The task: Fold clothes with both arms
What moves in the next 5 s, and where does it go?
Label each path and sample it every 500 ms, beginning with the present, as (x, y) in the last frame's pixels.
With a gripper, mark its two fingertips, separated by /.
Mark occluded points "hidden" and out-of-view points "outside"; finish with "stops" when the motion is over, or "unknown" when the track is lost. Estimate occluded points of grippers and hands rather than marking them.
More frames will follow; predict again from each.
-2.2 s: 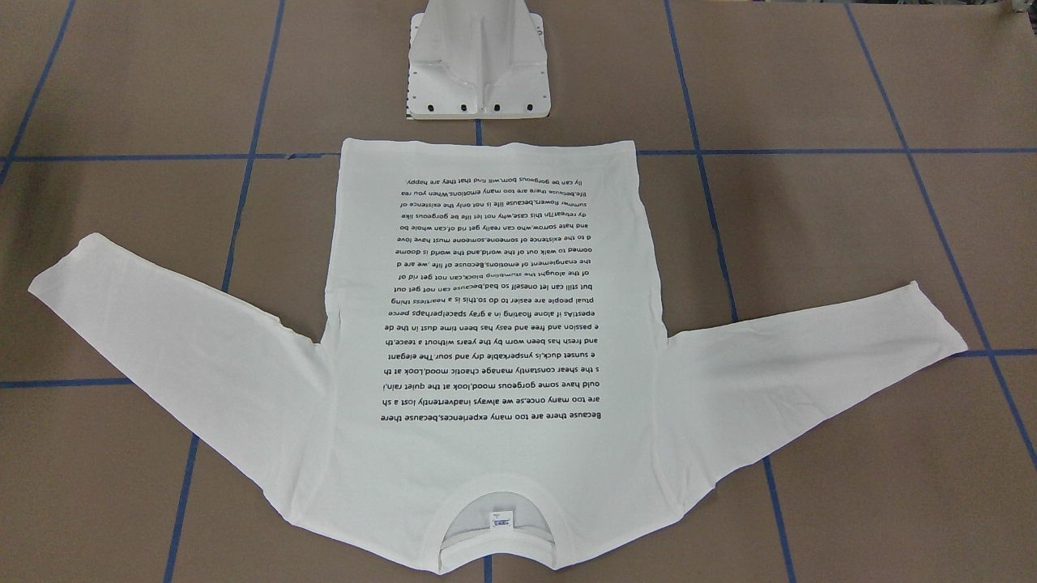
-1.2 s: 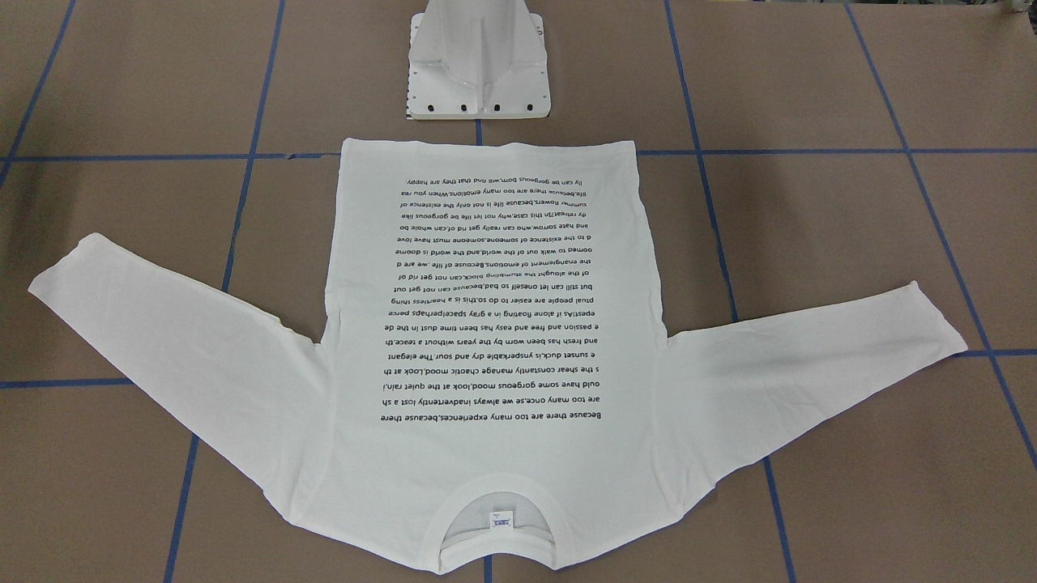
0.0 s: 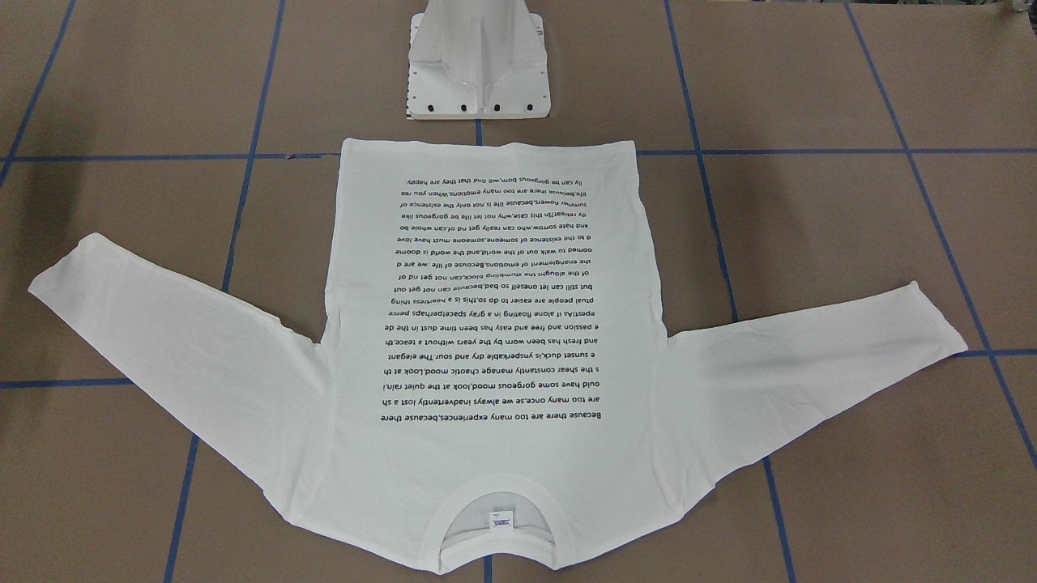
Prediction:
white long-sleeved shirt with black text: (496, 353) (496, 353) (496, 353) (496, 353) (496, 353) (496, 353) (497, 353) (498, 353) (504, 354) (520, 356) (535, 358)
robot's right gripper: outside (30, 279)/outside (54, 277)/(8, 272) (55, 286)/(12, 278) (54, 290)/(16, 282) (52, 290)/(18, 283) (39, 288)/(38, 287) (55, 277)/(54, 277) (127, 297)/(126, 297) (359, 349)/(358, 349) (588, 354)/(587, 353)

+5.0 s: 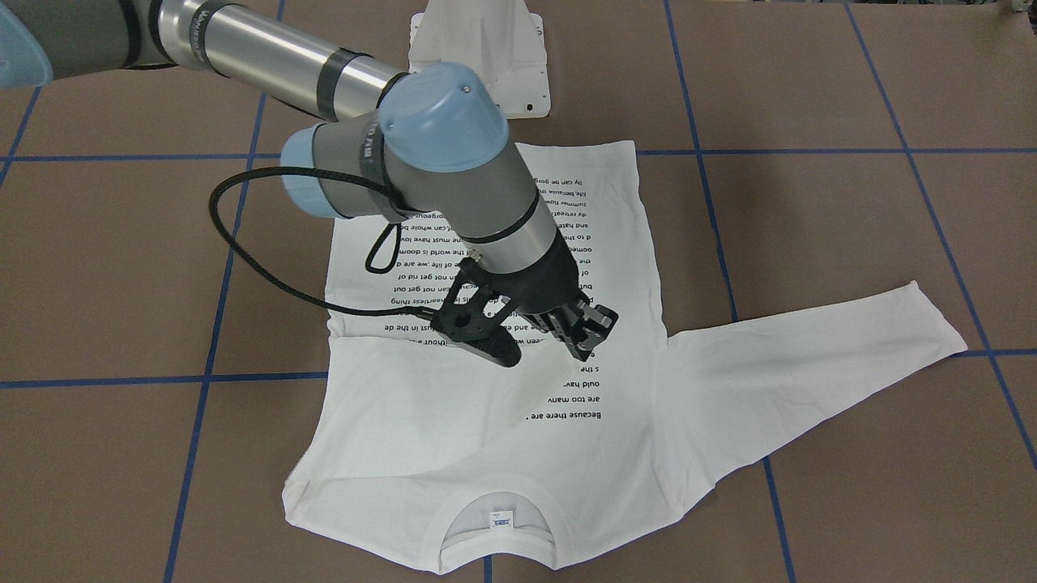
robot's left gripper: outside outside outside outside/(988, 277) (999, 338)/(949, 328) (970, 345)/(928, 337) (978, 347)/(936, 340) (978, 348)/(937, 342) (976, 348)/(935, 342) (969, 347)/(928, 340) (950, 345)/(938, 343)
robot's right gripper: (577, 357)/(576, 357) (633, 344)/(632, 343) (669, 345)/(635, 335) (637, 354)/(577, 332) (484, 357)/(430, 336) (454, 353)/(401, 333) stops

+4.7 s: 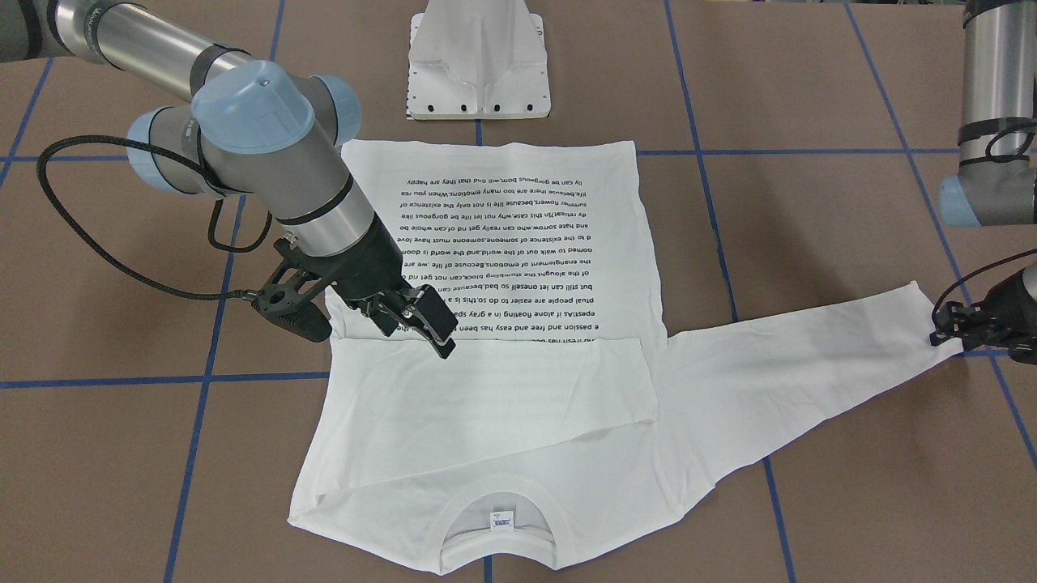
white long-sleeved shirt with black text: (536, 358) (534, 358) (530, 358) (513, 357) (498, 356) (491, 355) stops
robot's left gripper: (965, 346)/(930, 340) (941, 344)/(939, 344) (878, 325)/(877, 325) (691, 288)/(690, 288) (476, 280)/(475, 280) (355, 282)/(354, 282) (323, 290)/(322, 289) (347, 301)/(305, 294) (420, 284)/(370, 275) (530, 250)/(483, 236) (574, 218)/(527, 199)
robot's right gripper: (447, 353)/(395, 333) (445, 352)/(393, 332) (364, 364)/(315, 343) (154, 373)/(102, 358) (34, 355)/outside (27, 352)/outside (27, 352)/outside (33, 350)/outside (161, 310)/(111, 299) (300, 223)/(262, 206) (342, 166)/(313, 149)

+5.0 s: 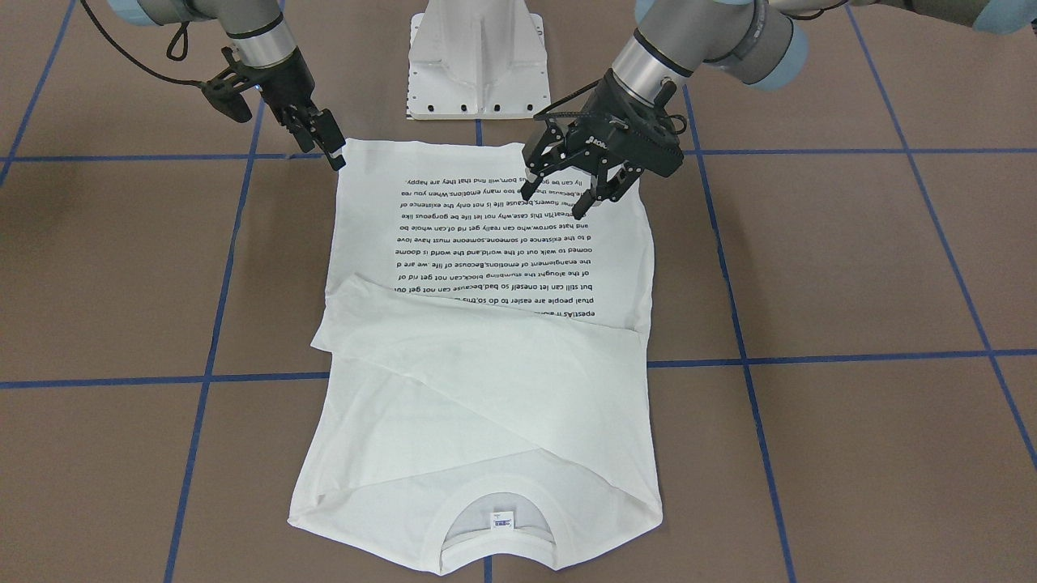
robot's left gripper: (573, 218)/(525, 199) (584, 223)/(537, 206) (589, 225)/(541, 208) (591, 225)/(543, 209) (592, 225)/(544, 209) (596, 226)/(549, 211) (634, 217)/(589, 206) (660, 179)/(619, 176) (652, 157)/(612, 159) (649, 145)/(611, 153) (636, 141)/(600, 149)
robot's right gripper: (340, 168)/(311, 151) (354, 149)/(327, 128) (363, 143)/(335, 123) (367, 145)/(344, 128) (363, 150)/(344, 135) (355, 147)/(354, 146) (351, 144)/(350, 144) (337, 128)/(337, 128) stops

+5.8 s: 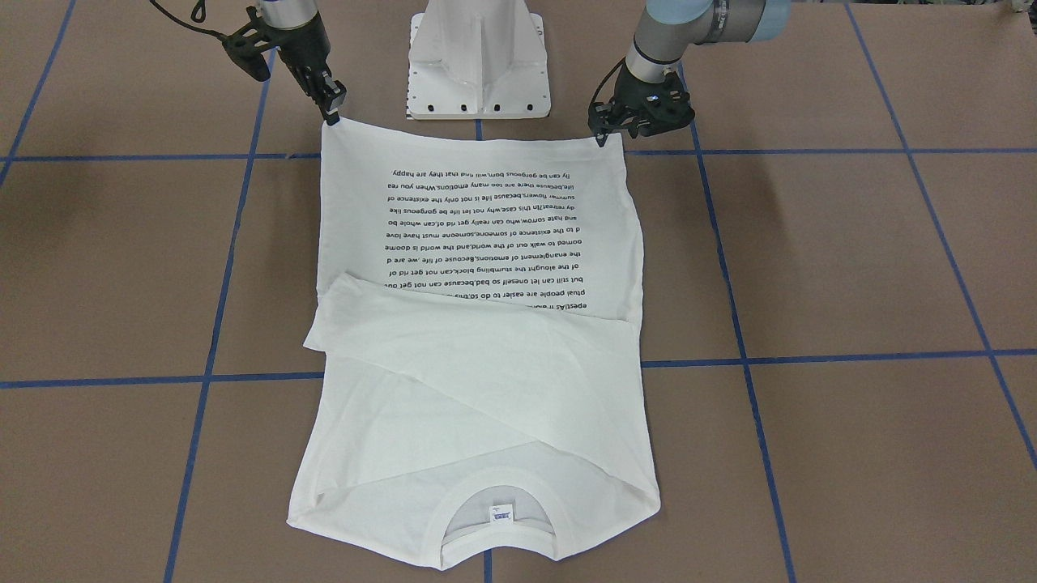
white long-sleeved shirt with black text: (480, 347) (480, 347) (479, 346) (479, 345) (478, 343) (477, 320) (476, 317) (476, 338) (479, 357) (483, 376) (484, 384)
robot's left gripper: (629, 137)/(599, 144) (625, 134)/(597, 140) (622, 134)/(600, 140) (612, 138)/(612, 138) (604, 122)/(604, 122) (583, 72)/(583, 72) (580, 56)/(580, 56) (603, 151)/(602, 151) (626, 266)/(626, 266) (647, 370)/(647, 370) (678, 410)/(678, 410)
robot's right gripper: (334, 123)/(333, 123) (333, 123)/(333, 123) (333, 124)/(332, 123) (332, 123)/(332, 123) (330, 122)/(329, 121) (326, 108)/(325, 108) (310, 102)/(309, 101) (325, 181)/(325, 181) (309, 305)/(308, 304) (311, 420)/(310, 419) (287, 459)/(286, 458)

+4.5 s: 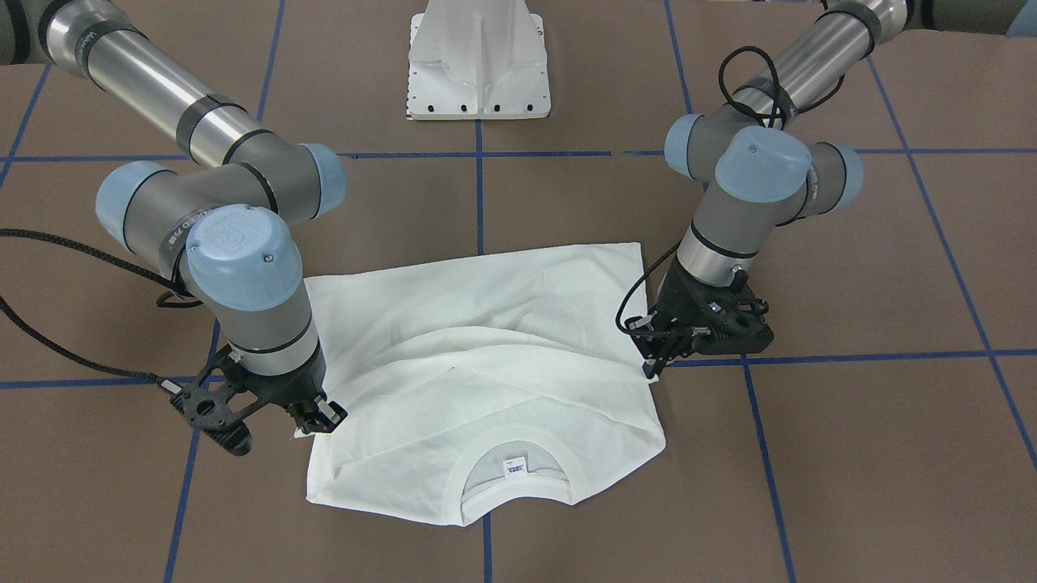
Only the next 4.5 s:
white long-sleeved shirt with black text: (483, 377) (484, 384) (484, 389) (484, 389) (483, 389) (483, 388) (482, 387) (482, 385) (466, 364) (425, 308)
robot's left gripper: (650, 376)/(650, 376) (679, 411)/(679, 411) (683, 430)/(683, 430) (696, 435)/(675, 436) (721, 390)/(663, 386) (731, 378)/(673, 374) (736, 378)/(678, 375) (740, 379)/(682, 376) (740, 378)/(682, 376) (715, 350)/(658, 343)
robot's right gripper: (309, 426)/(308, 425) (286, 460)/(286, 459) (293, 469)/(292, 468) (302, 475)/(286, 462) (311, 388)/(271, 353) (334, 324)/(301, 293) (325, 321)/(303, 299) (322, 309)/(314, 300) (314, 258)/(313, 258) (311, 135)/(311, 135)

